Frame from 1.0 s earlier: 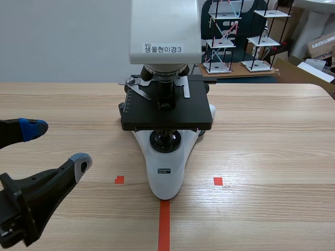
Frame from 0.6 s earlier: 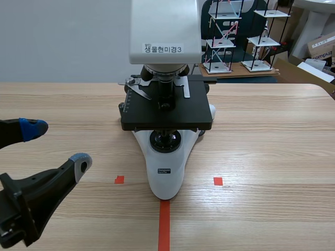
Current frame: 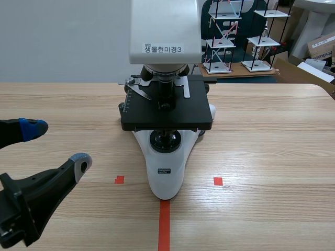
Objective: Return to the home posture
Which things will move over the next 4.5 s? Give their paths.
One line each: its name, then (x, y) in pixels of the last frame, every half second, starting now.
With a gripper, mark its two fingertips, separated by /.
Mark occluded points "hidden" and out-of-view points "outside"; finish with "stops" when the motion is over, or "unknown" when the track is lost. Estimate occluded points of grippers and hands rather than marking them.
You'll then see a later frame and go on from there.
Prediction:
robot's right gripper: outside outside (281, 69)/(320, 47) (271, 179)/(310, 132) (271, 172)/(310, 126) stops

